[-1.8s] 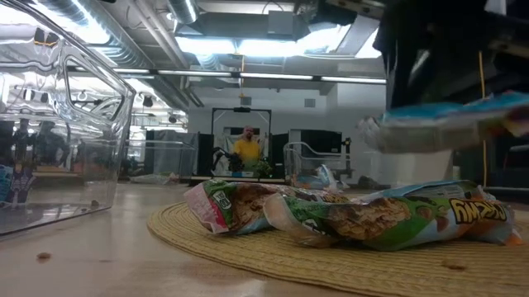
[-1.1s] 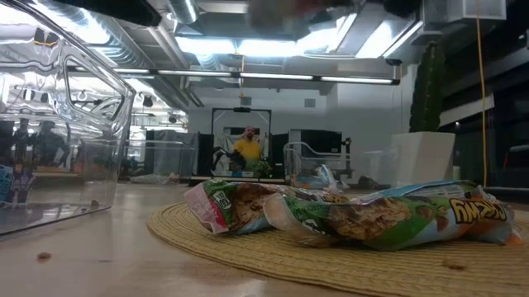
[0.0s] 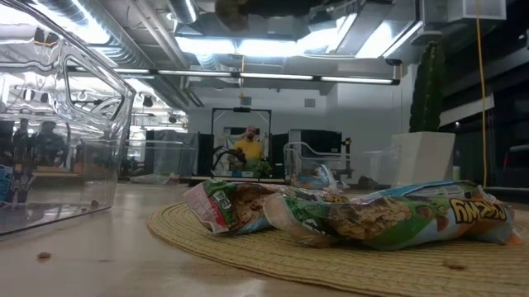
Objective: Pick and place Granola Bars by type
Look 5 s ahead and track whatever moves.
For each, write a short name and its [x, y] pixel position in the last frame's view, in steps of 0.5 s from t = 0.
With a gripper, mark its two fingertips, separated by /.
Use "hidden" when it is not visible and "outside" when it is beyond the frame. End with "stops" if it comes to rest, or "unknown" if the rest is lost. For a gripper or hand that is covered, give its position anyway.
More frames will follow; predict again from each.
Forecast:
blue granola bar: [246, 8] [240, 2] [238, 2] [236, 2] hidden hidden hidden [162, 7] [156, 59] [150, 112] [147, 139]
robot's left gripper: outside outside outside outside outside outside outside outside [166, 51]/[166, 51] [162, 109]/[162, 109] [160, 134]/[160, 135]
robot's right gripper: [237, 7]/[237, 7] outside outside outside outside outside outside [312, 8]/[306, 10] [308, 4]/[302, 5] [313, 12]/[306, 13] [314, 16]/[307, 16]

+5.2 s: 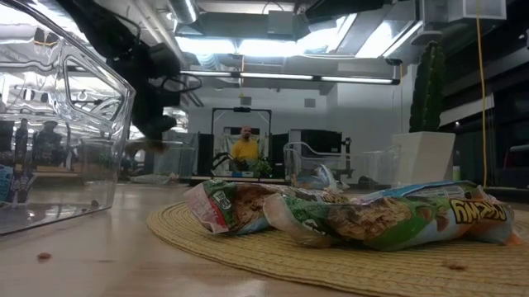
blue granola bar: [146, 148] [153, 161] [160, 175] stops
blue granola bar: [422, 200] [422, 200] [422, 200] [422, 200] [422, 200] [422, 200] [420, 199] [416, 199] [407, 193] [355, 145] [292, 87]
robot's left gripper: [159, 142]/[159, 142] [152, 138]/[157, 143] [171, 62]/[176, 62] [172, 18]/[173, 10] [174, 16]/[174, 9] [174, 16]/[174, 10] [174, 16]/[174, 10] [174, 16]/[174, 10] [174, 16]/[174, 10] [181, 30]/[182, 25] [224, 32]/[221, 25]
robot's right gripper: [314, 16]/[307, 16] [317, 20]/[309, 20] [389, 35]/[366, 40] [419, 112]/[395, 114] [438, 164]/[406, 165] [471, 182]/[423, 186] [470, 179]/[422, 182] [465, 220]/[418, 212] [436, 201]/[425, 200] [333, 108]/[332, 108] [275, 72]/[275, 72]

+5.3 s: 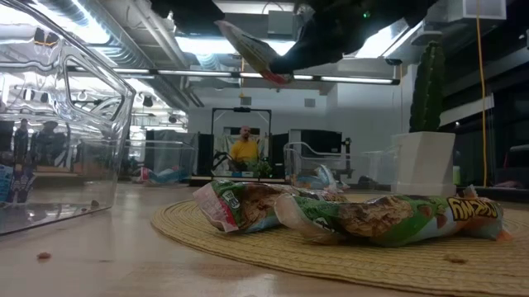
blue granola bar: [254, 52] [253, 53] [253, 54] [252, 54] [249, 55] [245, 57] [237, 61] [223, 56] [195, 76] [168, 97] [161, 132]
robot's left gripper: [228, 33]/[221, 21] [236, 48]/[227, 36] [241, 47]/[237, 42] [240, 48]/[239, 45] [237, 52]/[236, 51] [234, 55]/[234, 55] [226, 63]/[226, 63] [207, 38]/[207, 38] [165, 45]/[165, 45] [155, 84]/[155, 84] [155, 122]/[155, 122]
robot's right gripper: [271, 70]/[271, 70] [269, 70]/[269, 70] [265, 63]/[264, 63] [260, 51]/[260, 52] [259, 49]/[259, 50] [259, 48]/[259, 49] [266, 57]/[263, 58] [287, 98]/[283, 94] [294, 95]/[286, 91] [296, 93]/[286, 89] [301, 98]/[290, 94]

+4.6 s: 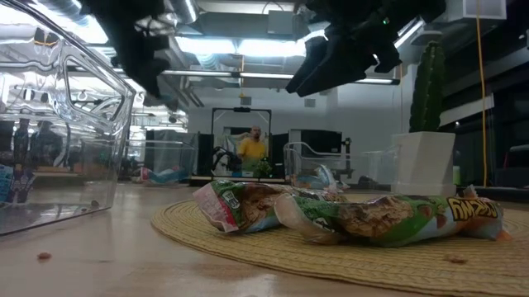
blue granola bar: [162, 101] [161, 140] [157, 169] [156, 170] stops
green Chewy granola bar: [391, 219] [391, 219] [391, 219] [391, 219] [391, 219] [391, 219] [391, 219] [390, 216] [367, 195] [340, 122] [342, 85]
red, green and pale blue granola bar: [269, 206] [269, 206] [269, 206] [269, 206] [269, 206] [269, 206] [270, 206] [270, 206] [257, 204] stops
round woven placemat: [373, 236] [373, 236] [373, 236] [373, 236] [373, 236] [373, 236] [373, 236] [370, 234] [350, 231] stops
robot's left gripper: [155, 91]/[155, 91] [154, 129]/[154, 129] [151, 133]/[155, 135] [139, 109]/[145, 111] [143, 71]/[147, 66] [154, 56]/[156, 51] [154, 51]/[155, 45] stops
robot's right gripper: [298, 95]/[287, 91] [301, 98]/[290, 94] [306, 103]/[294, 99] [334, 109]/[310, 109] [486, 106]/[407, 110] [495, 170]/[403, 170] [511, 199]/[408, 202] [477, 224]/[399, 222] [429, 217]/[417, 217] [392, 123]/[387, 124] [380, 95]/[377, 96]

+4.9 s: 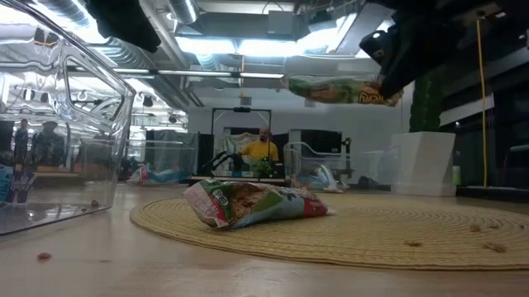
green Chewy granola bar: [342, 90] [342, 72] [342, 77] [338, 92] [338, 113] [346, 143] [354, 173] [357, 185] stops
robot's left gripper: [154, 49]/[156, 44] [154, 49]/[156, 44] [154, 49]/[156, 44] [154, 49]/[156, 44] [156, 57]/[158, 52] stops
robot's right gripper: [381, 97]/[378, 97] [368, 69]/[367, 69] [363, 78]/[362, 78] [361, 79]/[361, 80] [355, 123]/[354, 123] [360, 155]/[360, 154] [361, 163]/[361, 162] [356, 156]/[356, 155] [346, 118]/[335, 120] [401, 89]/[363, 88] [386, 142]/[314, 126]

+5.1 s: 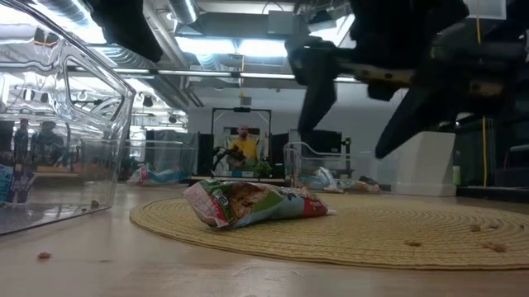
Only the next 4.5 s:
red, green and pale blue granola bar: [257, 204] [255, 204] [255, 193] [262, 137] [267, 50] [269, 33] [270, 36] stops
robot's left gripper: [157, 60]/[158, 55] [157, 60]/[158, 55] [157, 60]/[158, 55] [157, 60]/[158, 55] [182, 36]/[181, 28] [217, 35]/[211, 24] [227, 28]/[224, 14] [247, 33]/[246, 23] [253, 27]/[253, 22] [252, 27]/[252, 27]
robot's right gripper: [375, 153]/[302, 132] [331, 199]/[271, 174] [322, 211]/[283, 195] [299, 173]/[298, 172] [299, 59]/[299, 59] stops

